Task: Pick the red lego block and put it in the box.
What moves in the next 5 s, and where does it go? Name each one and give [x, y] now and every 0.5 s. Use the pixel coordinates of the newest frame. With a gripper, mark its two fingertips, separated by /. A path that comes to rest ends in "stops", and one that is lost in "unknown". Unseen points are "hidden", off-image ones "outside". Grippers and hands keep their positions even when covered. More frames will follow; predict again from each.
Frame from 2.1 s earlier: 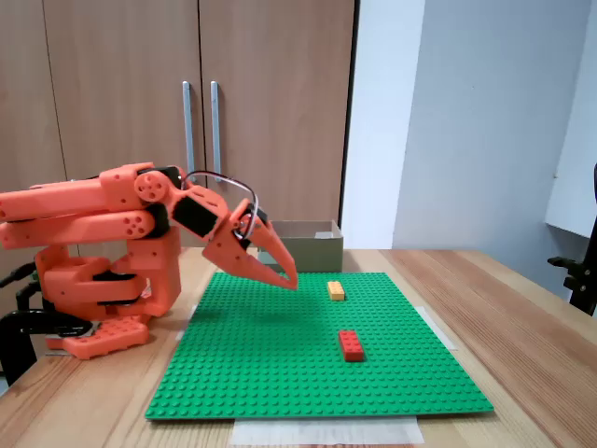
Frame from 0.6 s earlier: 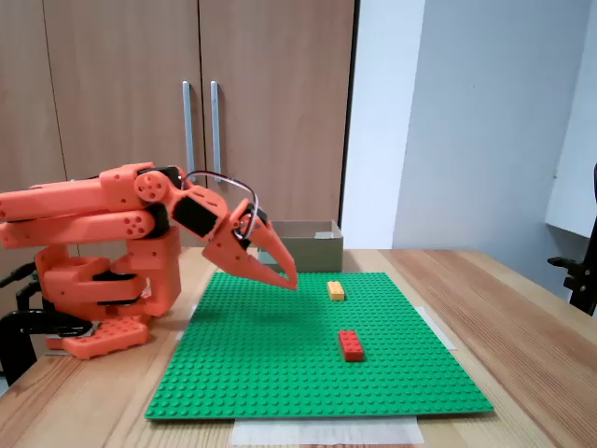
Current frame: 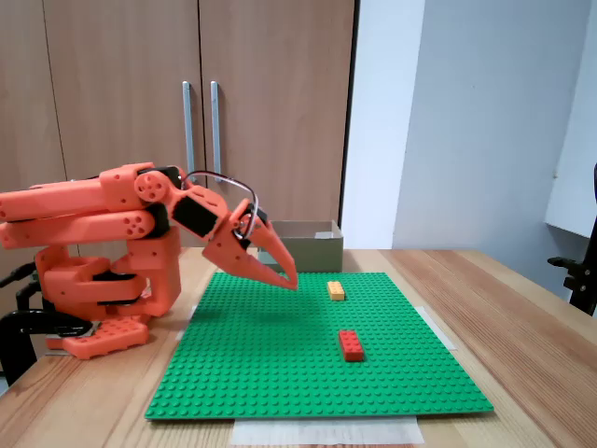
gripper: [292, 301]/[292, 301] [292, 301]/[292, 301] [292, 301]/[292, 301] [292, 301]/[292, 301] [292, 301]/[292, 301] [292, 301]/[292, 301] [292, 300]/[292, 300] [293, 296]/[293, 296] [293, 271]/[293, 271] [306, 261]/[306, 261] [311, 292]/[317, 292]

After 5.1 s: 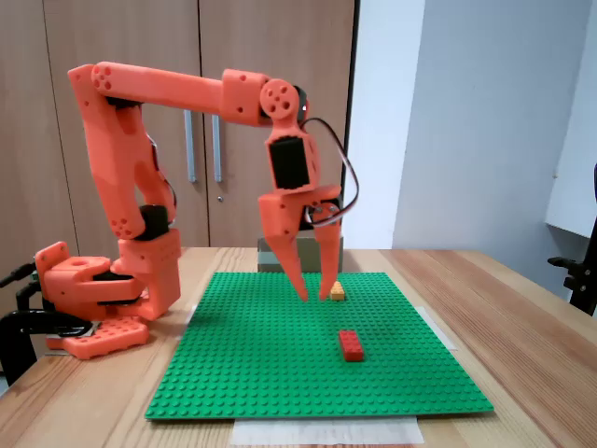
gripper: [311, 301]/[321, 300] [326, 331]/[351, 331] [339, 337]/[368, 336] [340, 343]/[370, 342] [338, 343]/[369, 343] [337, 347]/[368, 347] [336, 344]/[366, 345] [335, 348]/[365, 348] [334, 349]/[360, 350] [334, 349]/[349, 349] [337, 347]/[350, 348]

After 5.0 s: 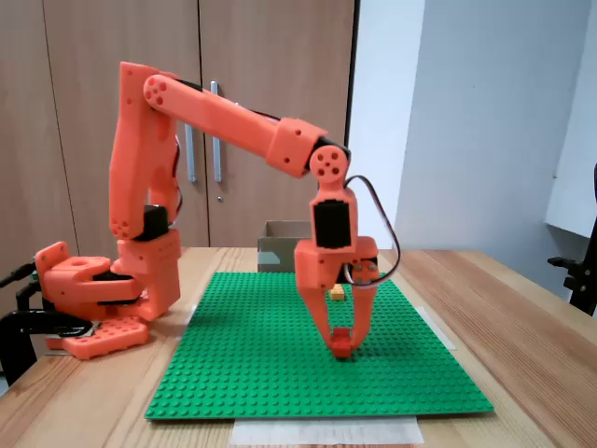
red lego block: [341, 343] [346, 303] [345, 258] [338, 235] [326, 255] [314, 275] [314, 275] [314, 276] [312, 276] [311, 252] [301, 183]
gripper: [337, 347]/[350, 348] [340, 314]/[355, 313] [342, 263]/[355, 259] [333, 213]/[343, 207] [303, 194]/[310, 188] [305, 219]/[318, 211] [301, 261]/[316, 256] [306, 275]/[321, 271] [309, 281]/[322, 277] [316, 264]/[325, 261] [291, 182]/[297, 177]

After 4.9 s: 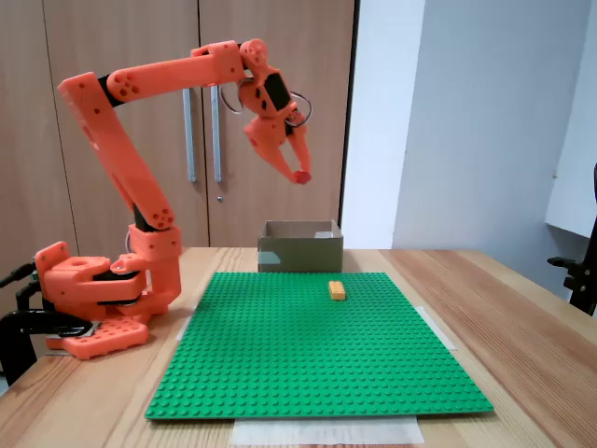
red lego block: [301, 176] [302, 207] [302, 230] hidden hidden hidden hidden hidden hidden hidden hidden
gripper: [301, 184]/[308, 178] [295, 208]/[302, 204] [297, 245]/[304, 243] [298, 229]/[316, 217] [310, 170]/[317, 159] [305, 241]/[305, 241] [292, 298]/[292, 298] stops

